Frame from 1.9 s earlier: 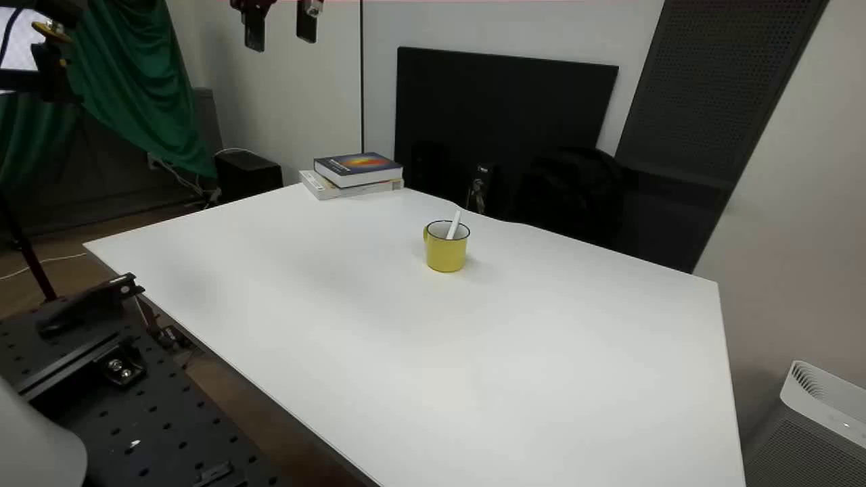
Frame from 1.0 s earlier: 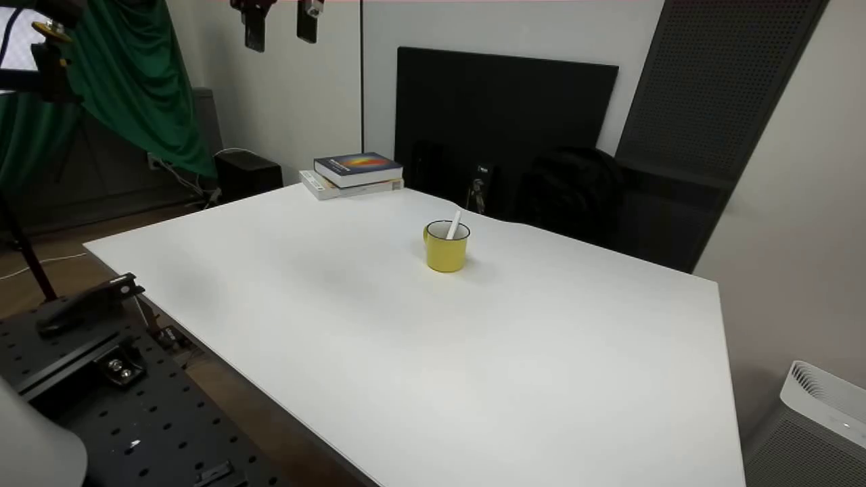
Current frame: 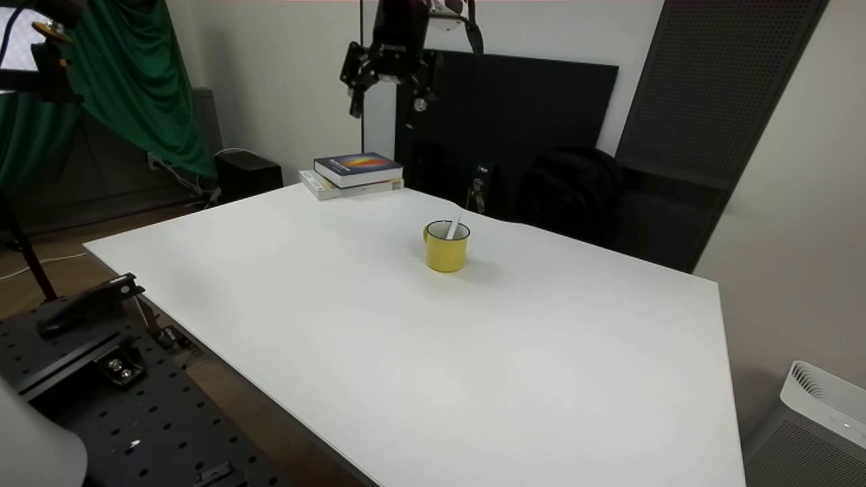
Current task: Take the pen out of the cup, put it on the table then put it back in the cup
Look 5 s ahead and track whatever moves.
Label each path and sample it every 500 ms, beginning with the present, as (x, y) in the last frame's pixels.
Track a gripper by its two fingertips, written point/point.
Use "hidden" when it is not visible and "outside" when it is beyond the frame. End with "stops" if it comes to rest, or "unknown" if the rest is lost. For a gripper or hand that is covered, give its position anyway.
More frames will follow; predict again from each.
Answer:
gripper: (410, 126)/(359, 117) (448, 143)/(401, 134) (474, 164)/(429, 155) (478, 165)/(434, 157) (485, 171)/(444, 164) (485, 182)/(452, 175) (492, 189)/(463, 181) (494, 184)/(466, 176) stops

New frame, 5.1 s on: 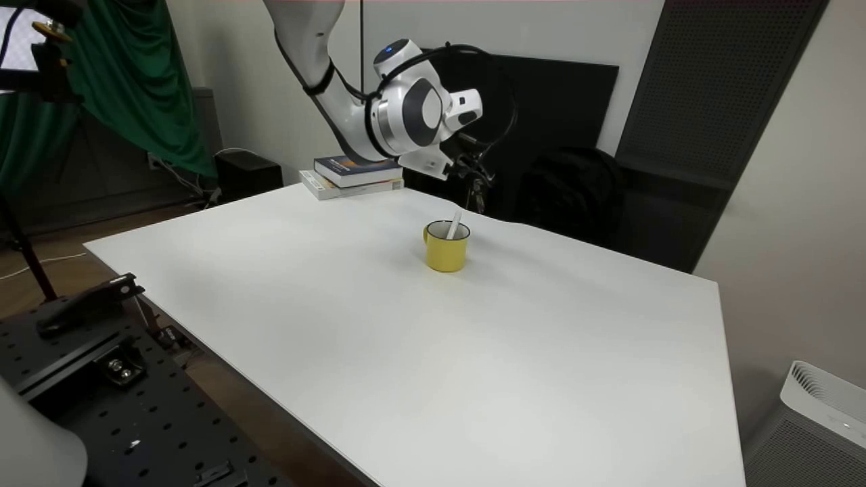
gripper: (492, 182)/(465, 174) (482, 195)/(456, 186) (470, 203)/(446, 193) (471, 208)/(447, 198) (472, 212)/(448, 201) (469, 214)/(445, 204) (462, 216)/(445, 209) (457, 214)/(453, 213) (460, 215)/(453, 212) (454, 214)/(433, 208) (454, 214)/(426, 211)

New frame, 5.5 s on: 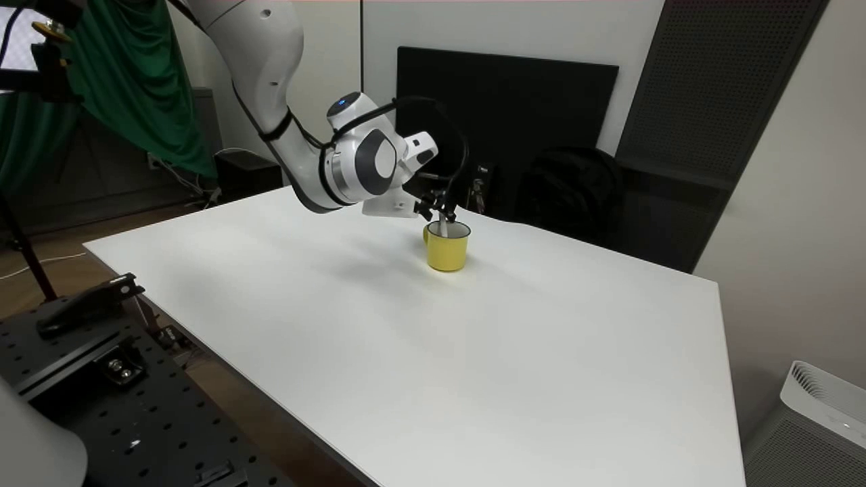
white marker pen with blue cap: (445, 237) (449, 232) (451, 231) (466, 201) (438, 201) (407, 203) (384, 227) (377, 263) (379, 278) stops
gripper: (452, 217)/(431, 216) (449, 216)/(442, 216) (451, 215)/(447, 215) (473, 183)/(471, 183) (477, 165)/(475, 165) (428, 178)/(426, 177) (395, 220)/(393, 219) (391, 254)/(388, 252) (401, 261)/(381, 252) (426, 251)/(396, 239) (431, 255)/(402, 244)

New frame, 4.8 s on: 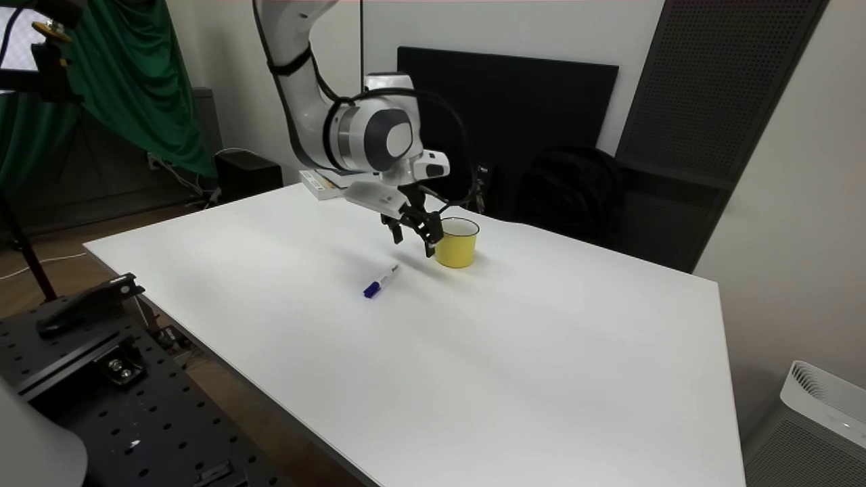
white marker pen with blue cap: (383, 280) (383, 280) (383, 280) (383, 280) (383, 280) (387, 282) (393, 282) (414, 263) (436, 245) (450, 228) (460, 213)
gripper: (431, 253)/(401, 241) (430, 258)/(401, 246) (422, 266)/(393, 253) (416, 271)/(387, 257) (414, 278)/(386, 264) (408, 278)/(395, 271) (412, 277)/(406, 274) (441, 254)/(435, 251) (461, 238)/(456, 235) (465, 222)/(460, 221) (472, 209)/(466, 207)

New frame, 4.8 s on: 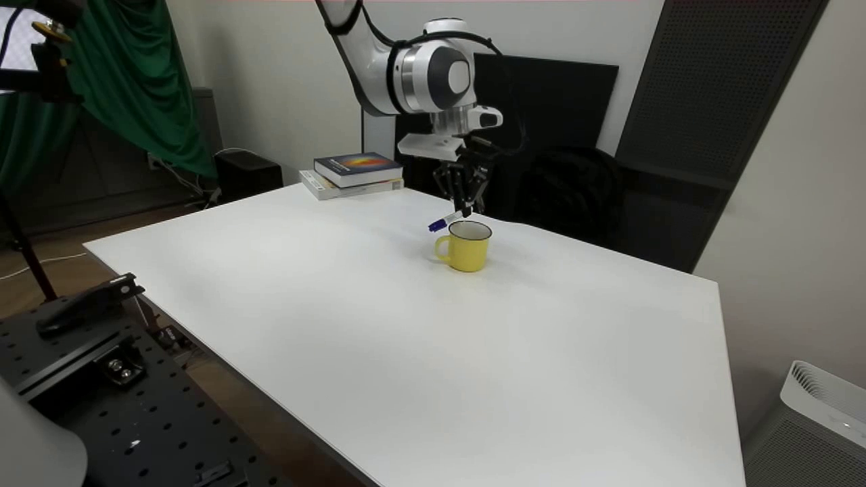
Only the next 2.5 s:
white marker pen with blue cap: (452, 218) (472, 205) (467, 215) (459, 227) (456, 235) (453, 243)
yellow mug: (467, 246) (467, 246) (458, 249) (449, 253) stops
gripper: (468, 214)/(462, 213) (486, 195)/(480, 194) (486, 197)/(480, 196) (473, 214)/(468, 213) (476, 217)/(467, 215) (477, 222)/(454, 217)

